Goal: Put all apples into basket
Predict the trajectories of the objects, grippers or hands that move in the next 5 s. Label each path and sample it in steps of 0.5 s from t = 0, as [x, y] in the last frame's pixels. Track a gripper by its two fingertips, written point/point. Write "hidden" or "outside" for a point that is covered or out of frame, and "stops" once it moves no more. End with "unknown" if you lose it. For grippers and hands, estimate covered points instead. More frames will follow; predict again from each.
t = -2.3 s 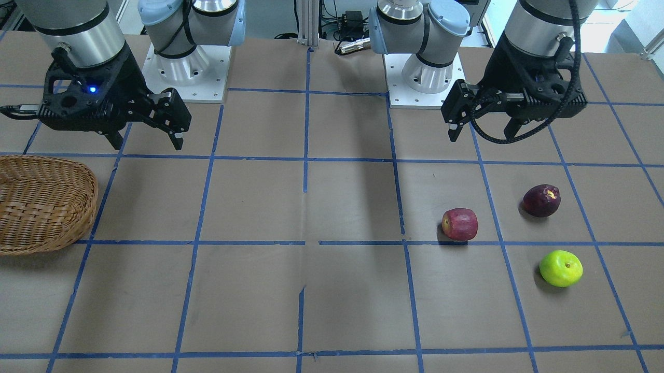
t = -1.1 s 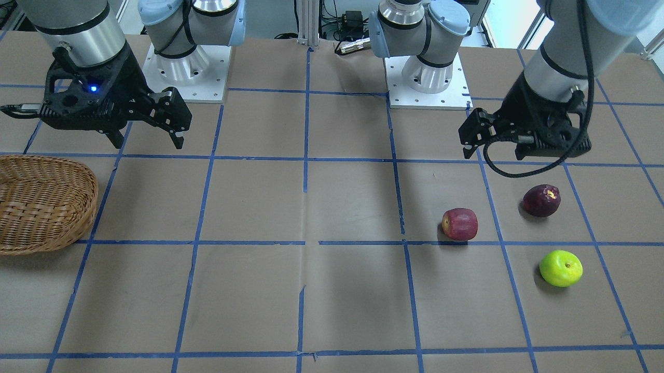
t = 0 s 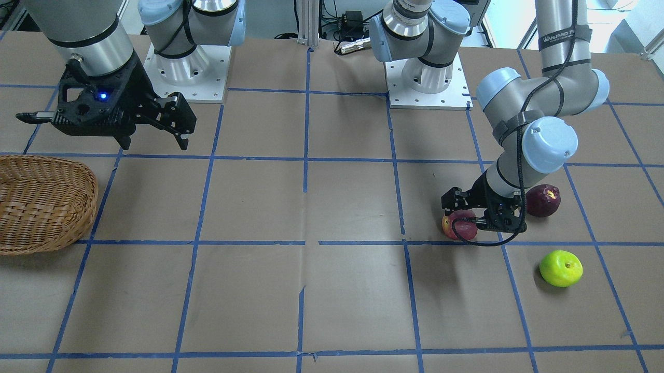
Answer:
red apple: [460, 224] [461, 225] [439, 228] [361, 237] [320, 243] [305, 247] [303, 248] [303, 248] [303, 248] [294, 248] [250, 251]
robot's left gripper: [483, 216]/[447, 212] [474, 221]/[440, 218] [467, 226]/[442, 226] [383, 237]/[356, 236] [316, 236]/[289, 235] [317, 244]/[289, 244] [336, 246]/[296, 244] [442, 216]/[400, 221] [526, 191]/[488, 195] [562, 186]/[527, 188] [572, 192]/[538, 190]
robot's right gripper: [184, 146]/[131, 146] [184, 146]/[131, 146] [184, 146]/[131, 146] [184, 146]/[131, 146] [184, 146]/[131, 145] [184, 146]/[131, 146] [190, 158]/[138, 158] [255, 219]/[208, 224] [313, 241]/[272, 244] [323, 247]/[284, 250] [316, 250]/[288, 253]

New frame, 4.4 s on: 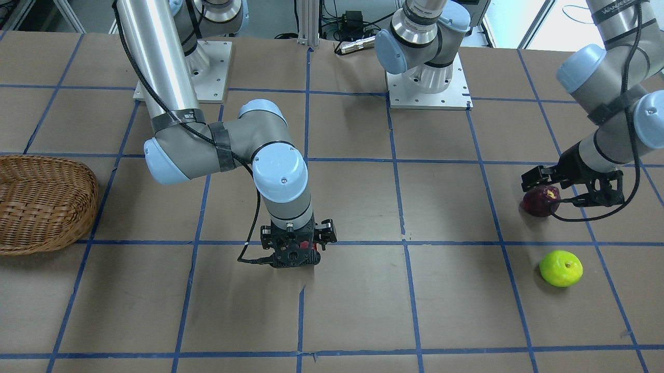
red apple: [303, 248] [259, 250] [215, 253] hidden hidden hidden hidden [21, 212] stops
dark purple apple: [541, 200] [541, 200] [541, 200] [532, 204] [520, 208] [495, 215] [409, 229] [323, 243] [310, 248] stops
robot's left gripper: [558, 186]/[523, 188] [573, 190]/[538, 189] [563, 198]/[530, 196] [555, 201]/[524, 199] [552, 200]/[526, 198] [504, 216]/[475, 214] [402, 230]/[369, 232] [334, 240]/[302, 241] [330, 244]/[292, 247] [428, 250]/[388, 254] [558, 239]/[519, 242]
robot's right gripper: [322, 246]/[283, 249] [319, 250]/[290, 252] [266, 255]/[235, 255] [119, 238]/[84, 239] [20, 205]/outside outside outside [9, 185]/outside [89, 198]/[39, 214] [183, 210]/[138, 218] [278, 231]/[235, 234]

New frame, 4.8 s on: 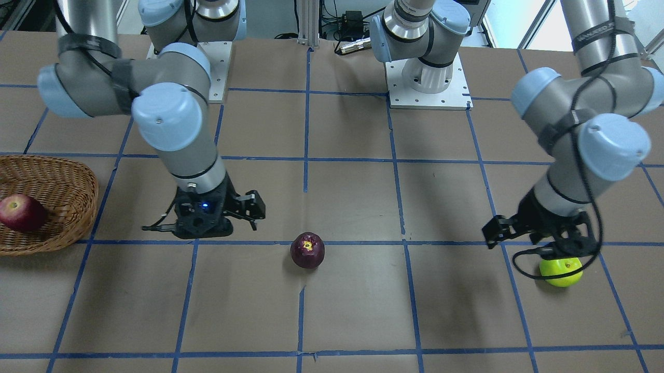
dark purple apple: [307, 250] [307, 250] [307, 250] hidden hidden hidden [65, 213] [64, 213] stops
green apple: [560, 268] [558, 270] [557, 272] [557, 274] [556, 276] [526, 274] [495, 273] [438, 266] [371, 258] [305, 250] [299, 250]
robot's left gripper: [524, 241]/[484, 245] [576, 240]/[539, 242] [569, 254]/[535, 255] [570, 268]/[535, 267] [574, 273]/[539, 272] [571, 276]/[540, 275] [526, 271]/[492, 271] [409, 252]/[373, 257] [331, 236]/[295, 241] [316, 241]/[282, 244] [350, 246]/[308, 247]
robot's right gripper: [249, 225]/[206, 229] [316, 235]/[275, 237] [325, 245]/[285, 247] [326, 251]/[288, 253] [317, 254]/[284, 256] [231, 248]/[193, 252] [112, 218]/[72, 224] [61, 200]/[23, 206] [61, 194]/[15, 201] [93, 194]/[44, 203] [178, 206]/[132, 214]

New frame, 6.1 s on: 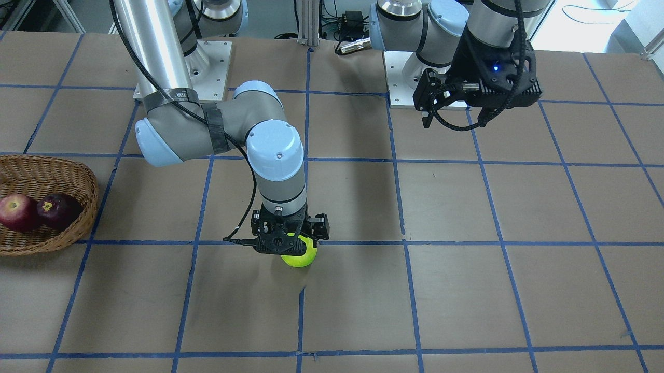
green apple: [299, 250] [299, 250] hidden hidden [75, 246] hidden hidden hidden hidden hidden hidden
robot's left gripper: [476, 126]/[426, 127] [475, 133]/[427, 134] [491, 131]/[442, 133] stops
robot's right gripper: [313, 243]/[274, 240] [315, 251]/[277, 248] [313, 256]/[278, 254] [258, 255]/[218, 260] [106, 242]/[57, 254] outside outside outside outside [102, 138]/[48, 142] [166, 127]/[112, 125]

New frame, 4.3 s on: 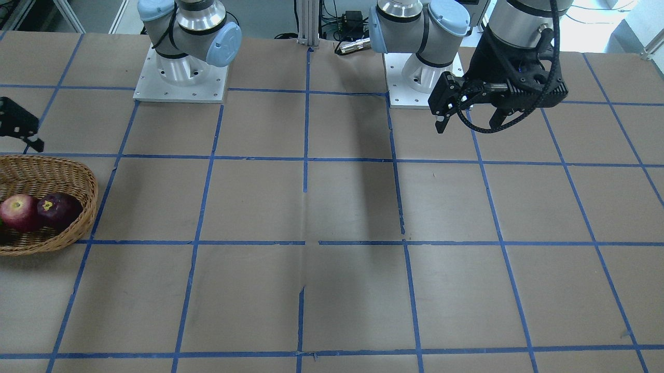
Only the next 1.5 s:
robot's right gripper: [44, 149]/outside [149, 129]/[94, 130] [172, 123]/[119, 120] [176, 109]/[123, 107]

